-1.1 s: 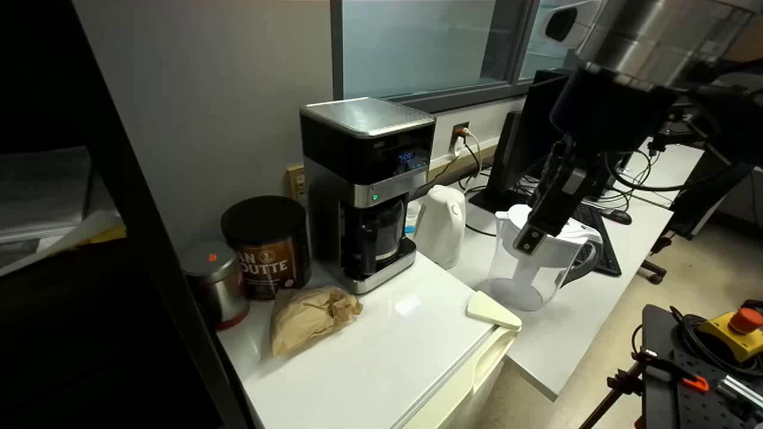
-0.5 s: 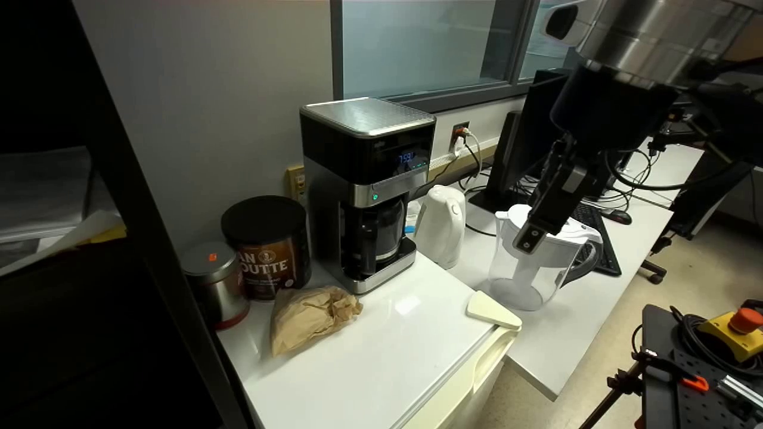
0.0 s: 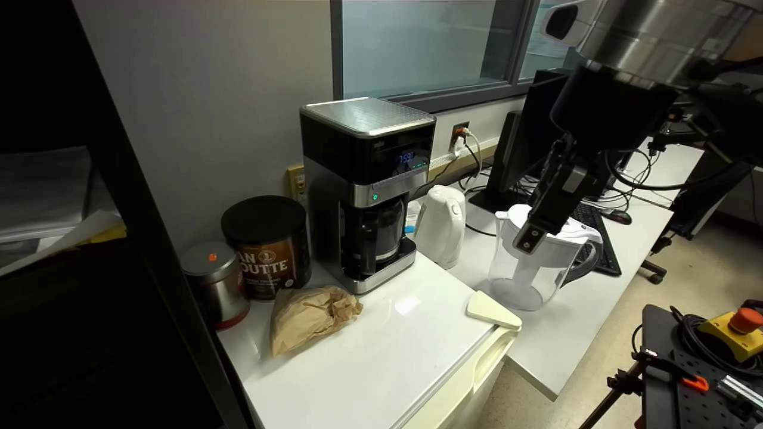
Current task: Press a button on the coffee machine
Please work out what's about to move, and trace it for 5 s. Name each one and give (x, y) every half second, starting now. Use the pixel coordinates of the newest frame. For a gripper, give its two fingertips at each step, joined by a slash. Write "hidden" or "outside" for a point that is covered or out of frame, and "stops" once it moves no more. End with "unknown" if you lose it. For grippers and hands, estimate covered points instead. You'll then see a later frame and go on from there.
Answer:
gripper: (531, 206)/(517, 244) (531, 206)/(517, 244) (530, 206)/(516, 245) (505, 200)/(499, 244) (467, 199)/(467, 222) (456, 196)/(456, 197) (452, 188)/(451, 189) (443, 183)/(442, 184) (432, 177)/(432, 178) (423, 178)/(423, 179) (420, 178)/(420, 179)

